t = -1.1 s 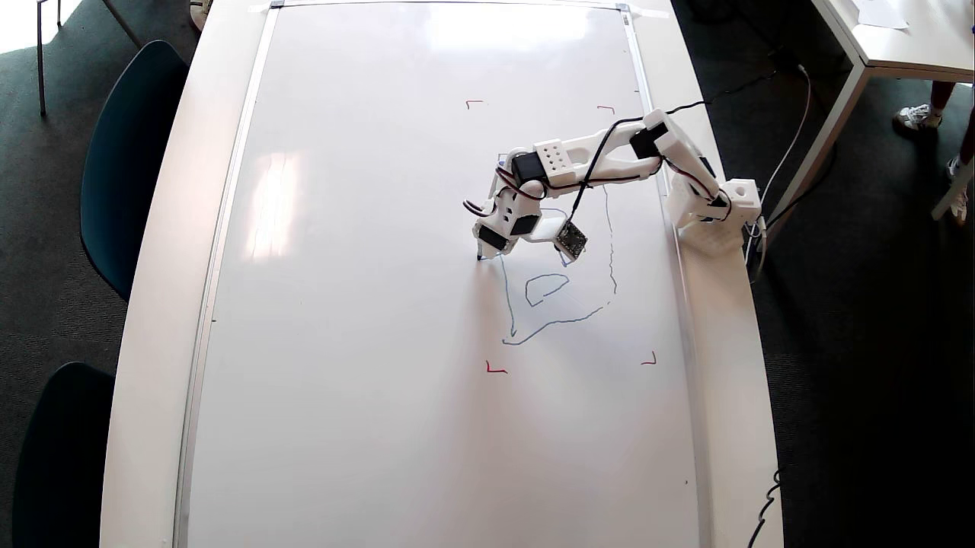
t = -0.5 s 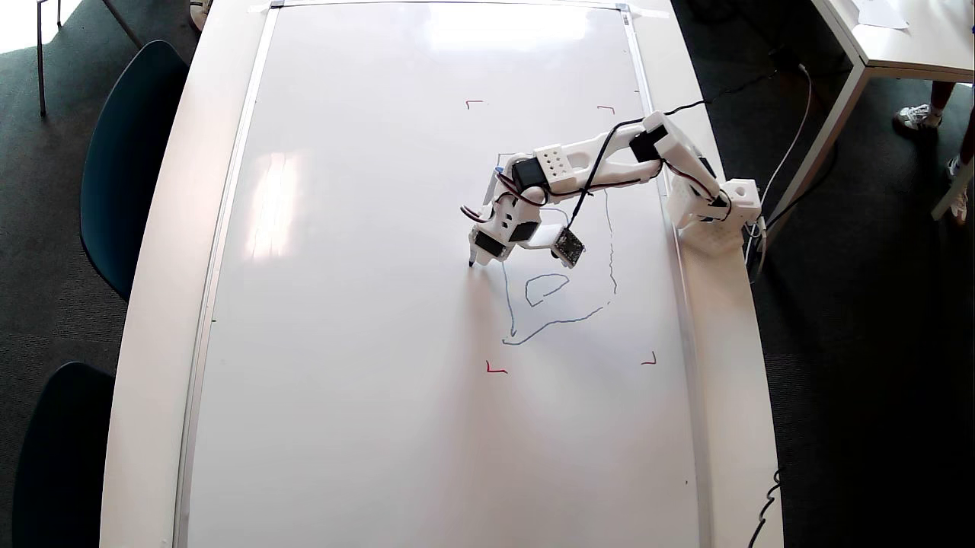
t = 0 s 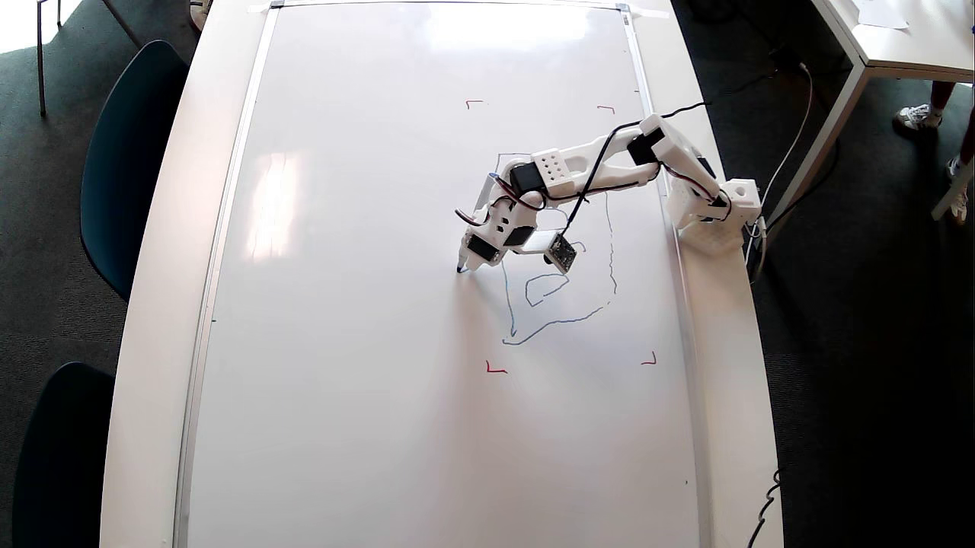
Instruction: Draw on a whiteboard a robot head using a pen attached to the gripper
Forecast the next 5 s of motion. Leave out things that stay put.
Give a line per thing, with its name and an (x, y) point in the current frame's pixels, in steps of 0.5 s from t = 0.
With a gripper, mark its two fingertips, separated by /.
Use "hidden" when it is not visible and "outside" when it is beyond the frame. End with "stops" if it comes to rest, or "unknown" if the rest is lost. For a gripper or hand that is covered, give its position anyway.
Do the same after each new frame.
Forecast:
marker pen: (475, 222) (477, 198) (484, 207) (495, 156) (544, 103) (618, 75) (675, 53) (701, 45) (728, 53) (742, 64) (743, 65)
white robot gripper: (463, 266)/(472, 269) (463, 239)/(472, 244) (474, 251)/(483, 254) (473, 195)/(479, 205) (514, 130)/(516, 144) (588, 89)/(587, 103) (647, 49)/(642, 60) (702, 23)/(700, 32) (759, 34)/(766, 41) (781, 51)/(787, 58) (782, 52)/(788, 59)

